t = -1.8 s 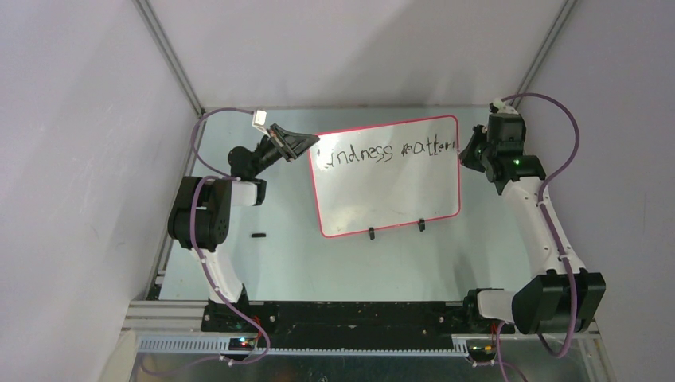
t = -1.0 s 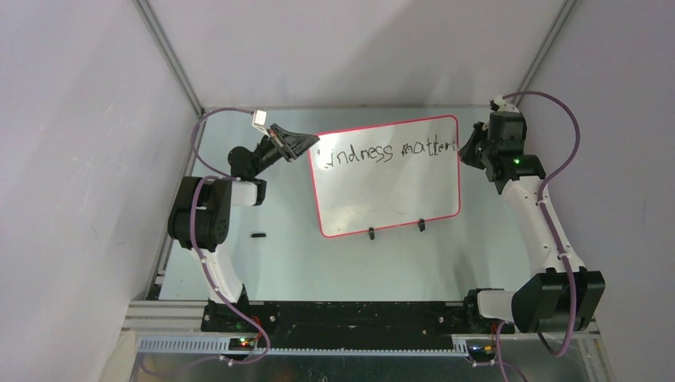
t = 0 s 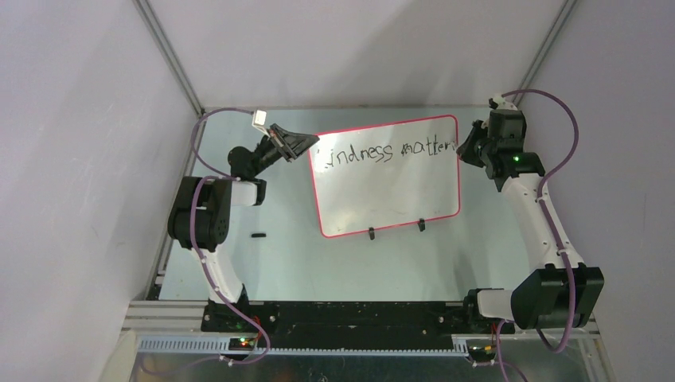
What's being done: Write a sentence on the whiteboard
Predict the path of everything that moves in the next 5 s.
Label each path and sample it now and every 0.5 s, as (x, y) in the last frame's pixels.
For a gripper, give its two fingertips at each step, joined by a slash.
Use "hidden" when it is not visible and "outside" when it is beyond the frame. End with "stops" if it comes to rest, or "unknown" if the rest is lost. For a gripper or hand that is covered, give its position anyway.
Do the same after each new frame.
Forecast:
whiteboard marker: (460, 152) (461, 155) (463, 157) (461, 158) (460, 156) (412, 172) (387, 189) (391, 185) (383, 185) (390, 185) (370, 194)
robot's left gripper: (317, 136)/(317, 136) (317, 136)/(317, 136) (317, 136)/(317, 136) (317, 136)/(317, 136) (317, 136)/(317, 136) (309, 135)/(314, 139) (303, 155)/(312, 159) (300, 164)/(311, 170) (301, 158)/(312, 164) (304, 154)/(314, 161) (305, 148)/(314, 155)
robot's right gripper: (460, 151)/(462, 151) (460, 155)/(462, 155) (464, 155)/(466, 156) (460, 157)/(462, 158) (459, 154)/(462, 155) (408, 166)/(411, 165) (387, 185)/(389, 184) (391, 185)/(393, 184) (383, 184)/(385, 184) (390, 184)/(393, 183) (369, 193)/(371, 192)

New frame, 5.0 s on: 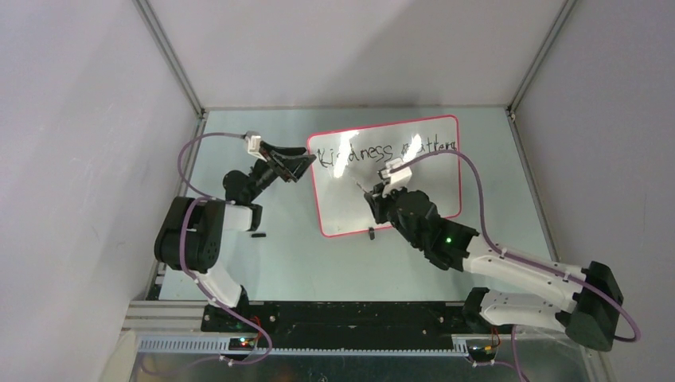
whiteboard marker: (368, 195) (338, 193) (334, 195) (330, 198) hidden hidden hidden hidden hidden hidden hidden
robot's right gripper: (366, 194)/(368, 193) (338, 195)/(340, 194) (338, 198)/(341, 197) (335, 201)/(337, 199) (334, 200)/(336, 199) (334, 196)/(336, 195) (335, 193)/(336, 192) (335, 194)/(337, 193) (336, 202)/(338, 201) stops

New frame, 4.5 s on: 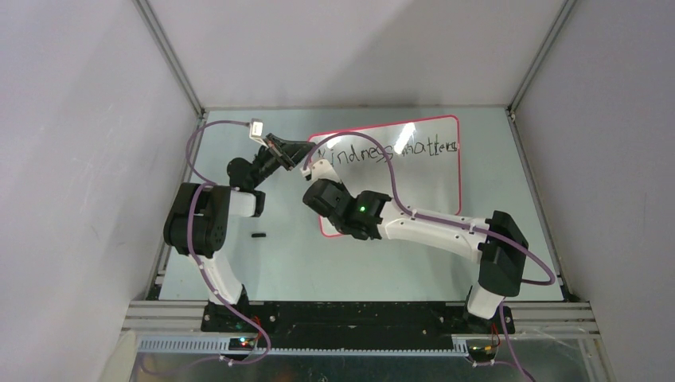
robot's right gripper: (337, 203)/(339, 202) (337, 200)/(340, 198) (337, 194)/(339, 193) (340, 190)/(342, 189) (342, 196)/(344, 194) (343, 202)/(345, 201) (343, 199)/(345, 197) (343, 189)/(345, 188) (343, 189)/(345, 188) (348, 194)/(350, 192) (349, 202)/(351, 200)

